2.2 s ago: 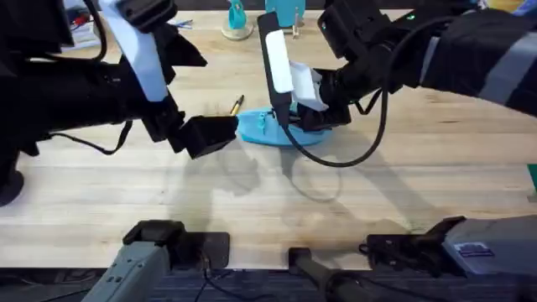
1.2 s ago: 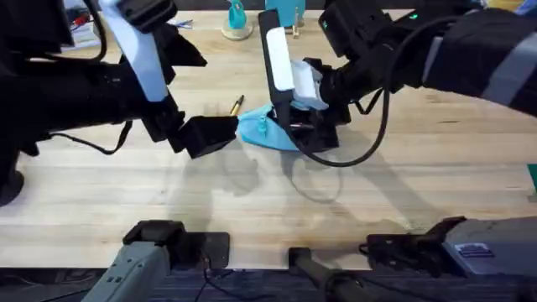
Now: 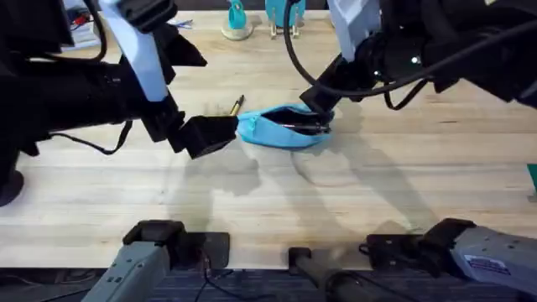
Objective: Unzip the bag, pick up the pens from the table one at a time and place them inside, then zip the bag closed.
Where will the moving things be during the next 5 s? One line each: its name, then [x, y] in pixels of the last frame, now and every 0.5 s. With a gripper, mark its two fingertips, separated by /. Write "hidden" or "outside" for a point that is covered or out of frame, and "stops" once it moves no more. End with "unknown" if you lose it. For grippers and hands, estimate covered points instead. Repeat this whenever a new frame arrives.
robot's left gripper: [207, 65]/[236, 114] [199, 66]/[230, 113] [188, 77]/[222, 110] [194, 95]/[223, 120] [196, 95]/[223, 118] [207, 102]/[232, 124] [212, 106]/[234, 129] [213, 108]/[234, 132] [224, 113]/[240, 139] [224, 116]/[239, 142] [228, 126]/[230, 130]

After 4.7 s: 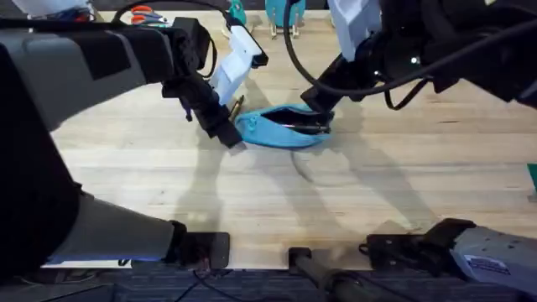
tan pen with black tip: [231, 118] [237, 122] [237, 122] [246, 95] [254, 67] [274, 58] [311, 75] [326, 94] [318, 119] [309, 127] [300, 123]
robot's left gripper: [224, 117]/[237, 139] [229, 128]/[230, 128] [229, 127]/[229, 127] [224, 95]/[224, 95] [224, 70]/[224, 70] [262, 58]/[262, 58] [302, 76]/[302, 76] [310, 94]/[310, 94] [307, 118]/[307, 118] [298, 122]/[298, 122] [287, 121]/[287, 121]
robot's right gripper: [311, 88]/[344, 53] [311, 88]/[344, 53] [314, 86]/[347, 51] [314, 86]/[348, 51] [331, 87]/[370, 48] [370, 97]/[419, 52] [418, 114]/[483, 65] [418, 114]/[483, 65] [418, 114]/[483, 64] [418, 108]/[486, 58] [418, 107]/[486, 57]

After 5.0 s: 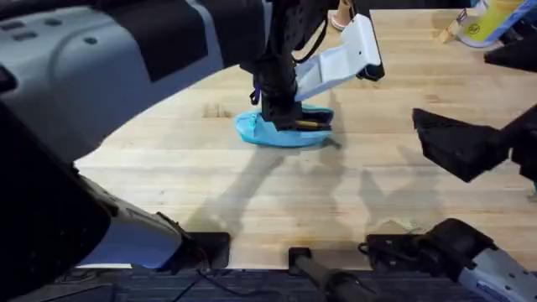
robot's left gripper: [287, 121]/[287, 121] [281, 103]/[285, 136] [281, 100]/[285, 137] [271, 66]/[280, 110] [235, 73]/[246, 116] [226, 76]/[234, 120] [206, 95]/[217, 135] [181, 92]/[198, 131] [179, 92]/[197, 130] [189, 94]/[201, 131] [191, 97]/[202, 133]
robot's right gripper: [418, 107]/[486, 57] [418, 107]/[486, 57] [418, 107]/[486, 57] [418, 107]/[486, 56] [418, 103]/[487, 53] [398, 95]/[459, 47] [380, 90]/[434, 45] [365, 77]/[419, 31] [360, 53]/[413, 50] [349, 46]/[393, 67] [275, 77]/[318, 94]

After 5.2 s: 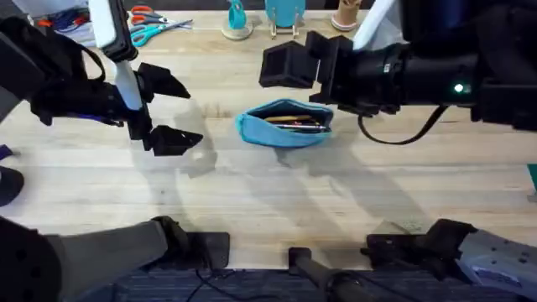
robot's right gripper: [268, 81]/[311, 96] [248, 97]/[292, 108] [222, 112]/[267, 119] [213, 133]/[256, 136] [219, 116]/[262, 125] [221, 114]/[261, 126] [220, 118]/[256, 128] [216, 118]/[251, 128] [212, 115]/[246, 124] [234, 118]/[244, 120] [244, 120]/[244, 120]

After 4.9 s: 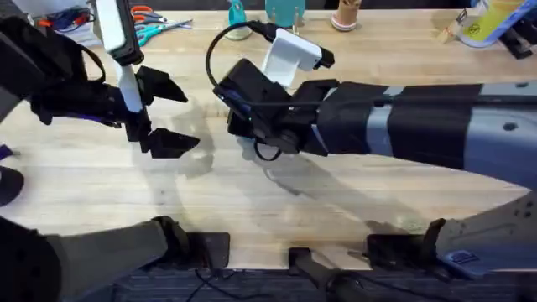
robot's left gripper: [188, 101]/[199, 137] [188, 101]/[199, 137] [188, 101]/[199, 137] [188, 97]/[200, 132] [195, 86]/[208, 122] [212, 88]/[220, 122] [233, 90]/[237, 125] [245, 92]/[246, 127] [251, 96]/[252, 126] [252, 112]/[252, 113] [252, 112]/[252, 112]
robot's right gripper: [244, 120]/[244, 120] [243, 119]/[243, 119] [238, 104]/[238, 104] [237, 101]/[237, 101] [237, 101]/[237, 101] [237, 101]/[237, 101] [237, 101]/[237, 101] [237, 101]/[237, 101] [237, 101]/[237, 101] [237, 101]/[237, 101] [244, 102]/[244, 102]

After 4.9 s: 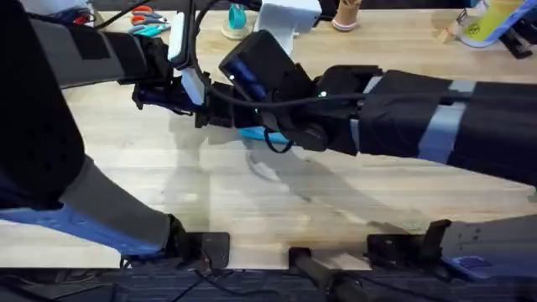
robot's right gripper: [242, 101]/[242, 101] [253, 101]/[253, 101] [263, 98]/[263, 98] [299, 88]/[299, 88] [335, 85]/[335, 85] [306, 66]/[357, 69] [271, 99]/[324, 87] [255, 125]/[302, 110] [247, 136]/[291, 120] [241, 132]/[286, 117] [238, 131]/[279, 118]

